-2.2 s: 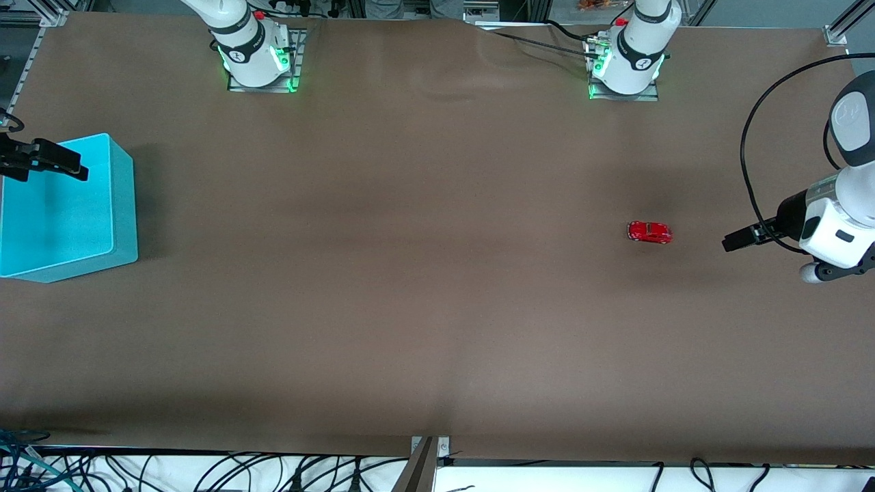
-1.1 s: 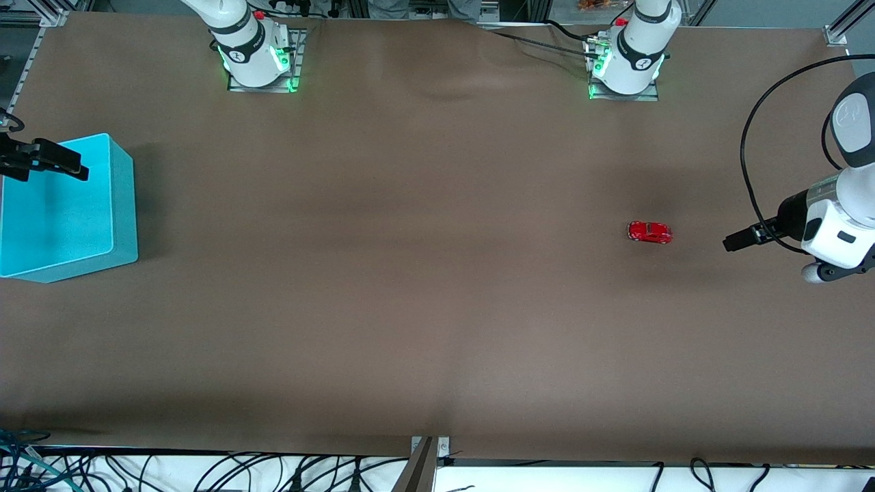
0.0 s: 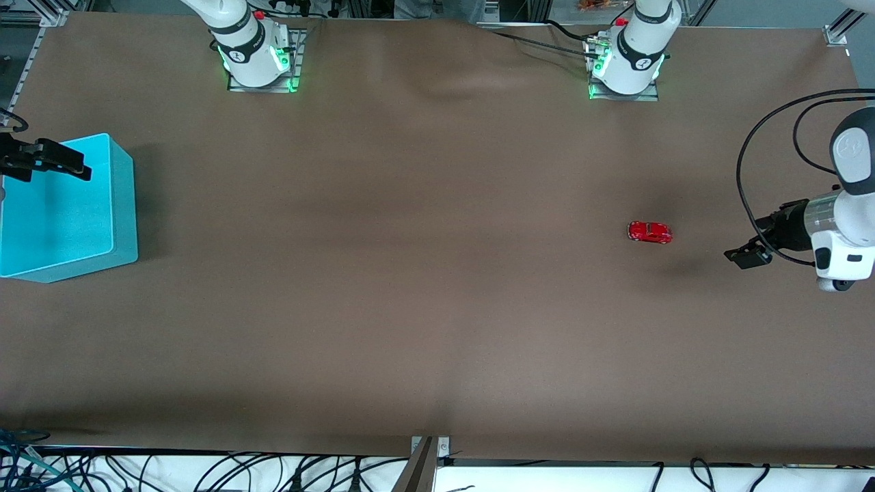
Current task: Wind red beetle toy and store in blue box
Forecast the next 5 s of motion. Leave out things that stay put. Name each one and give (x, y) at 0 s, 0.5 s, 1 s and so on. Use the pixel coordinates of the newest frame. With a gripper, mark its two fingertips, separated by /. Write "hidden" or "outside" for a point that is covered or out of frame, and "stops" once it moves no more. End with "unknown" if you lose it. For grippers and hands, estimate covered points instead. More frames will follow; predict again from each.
red beetle toy car: (649, 232) (649, 232) (649, 232) (649, 232) (649, 232) (649, 232) (646, 232) (618, 236) (589, 241) (584, 241) (601, 243)
robot's left gripper: (716, 255)/(737, 220) (701, 265)/(705, 226) (676, 258)/(678, 221) (656, 253)/(656, 218) (649, 248)/(649, 214) (645, 241)/(646, 219) (633, 242)/(634, 226) (590, 248)/(589, 231) (576, 249)/(575, 232) (584, 249)/(585, 232) (609, 252)/(610, 236)

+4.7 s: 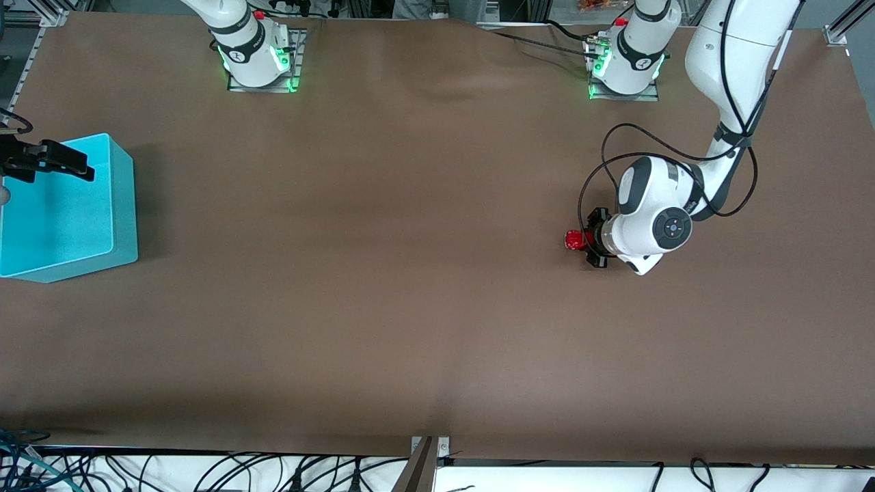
red beetle toy car: (587, 241) (610, 244) (630, 246) (644, 247) (648, 247) (650, 247) (652, 247) (650, 247) (611, 243) (457, 220) (277, 195)
robot's left gripper: (595, 251)/(596, 234) (619, 254)/(619, 237) (633, 255)/(633, 239) (644, 256)/(645, 239) (648, 256)/(649, 240) (648, 256)/(649, 240) (648, 256)/(649, 240) (649, 259)/(650, 237) (650, 265)/(652, 231) (650, 265)/(653, 231) (654, 276)/(664, 243)
robot's right gripper: (35, 177)/(89, 175) (35, 177)/(89, 175) (35, 177)/(89, 175) (33, 176)/(87, 175) (32, 176)/(86, 175) (35, 178)/(89, 176) (38, 174)/(93, 172) (43, 168)/(96, 166) (50, 168)/(103, 165) (70, 182)/(119, 179) (100, 204)/(146, 202)

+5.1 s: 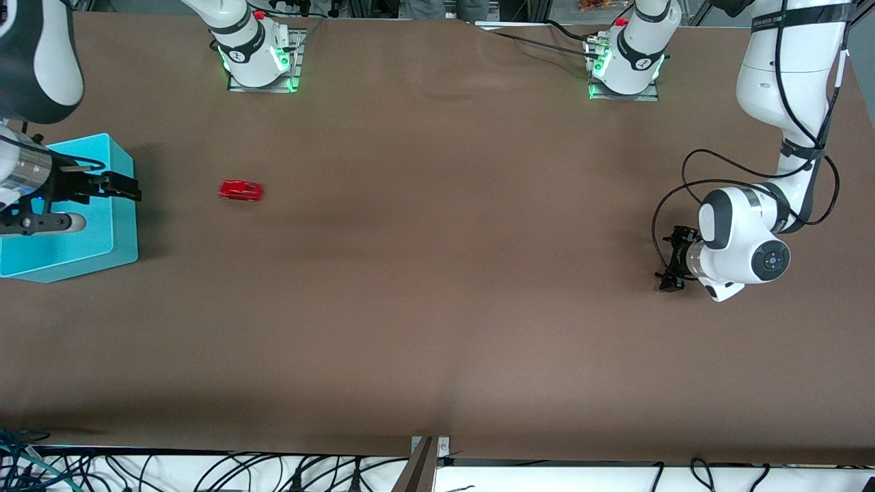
red beetle toy car: (241, 190) (172, 182) (159, 180) (159, 180) (159, 180) (159, 180) (159, 180) (155, 180) stops
robot's left gripper: (654, 276)/(665, 244) (654, 279)/(671, 249) (656, 278)/(681, 253) (667, 266)/(700, 250) (688, 266)/(724, 252) (708, 256)/(749, 248) (722, 251)/(767, 246) (722, 249)/(767, 247) (732, 248)/(778, 248) stops
robot's right gripper: (103, 206)/(148, 204) (115, 209)/(156, 209) (120, 202)/(158, 205) (121, 190)/(156, 198) (134, 183)/(162, 199) (136, 170)/(155, 193) (151, 161)/(163, 187) (142, 156)/(150, 182) (141, 159)/(147, 186) (143, 162)/(148, 190) (148, 169)/(151, 186)

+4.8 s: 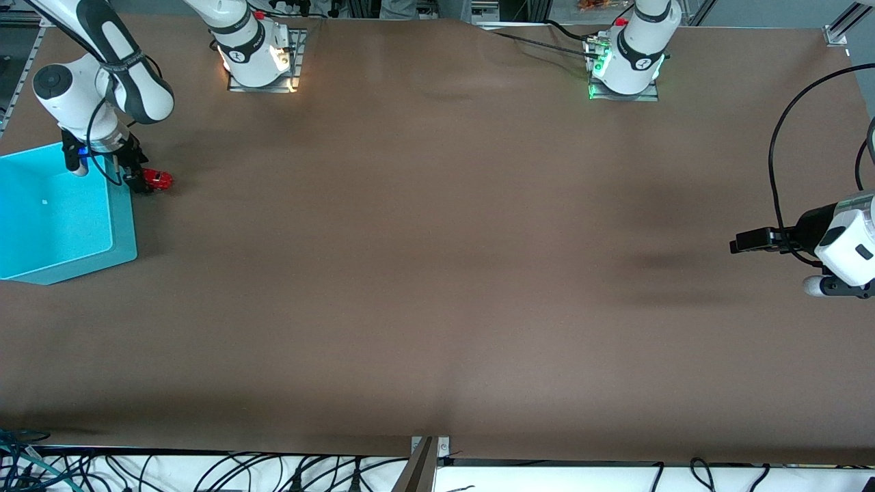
red beetle toy car: (152, 179) (152, 175) (159, 183) (162, 186) (157, 187) (120, 182) (81, 180) (63, 182) (73, 184) (82, 184) (82, 184)
robot's right gripper: (147, 162)/(151, 188) (152, 175)/(155, 189) (157, 183)/(161, 197) (163, 184)/(171, 197) (130, 179)/(147, 189) (87, 178)/(109, 182) (58, 177)/(82, 176) (51, 184)/(74, 181) (73, 184)/(94, 181) (73, 186)/(100, 182) (62, 192)/(100, 187)

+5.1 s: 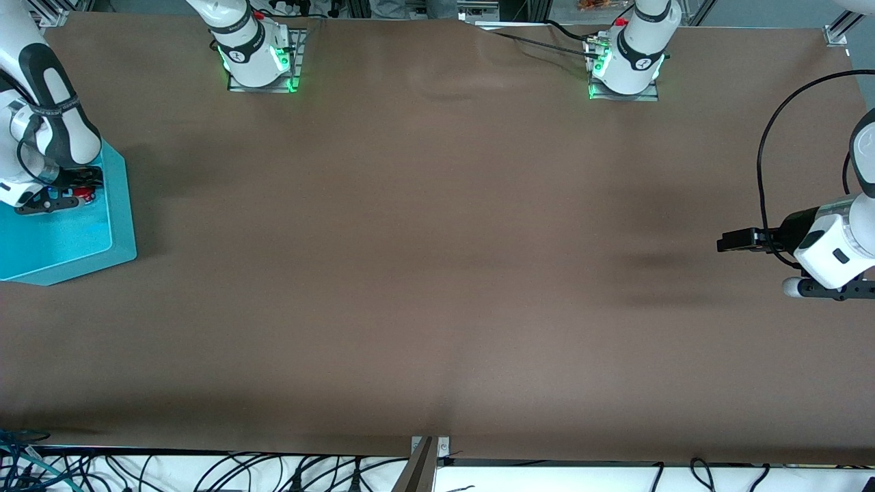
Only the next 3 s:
robot's right gripper: (58, 192)/(96, 186) (26, 180)/(67, 174) outside/(34, 140) outside outside/(54, 118) (44, 149)/(101, 144) (78, 188)/(130, 183)

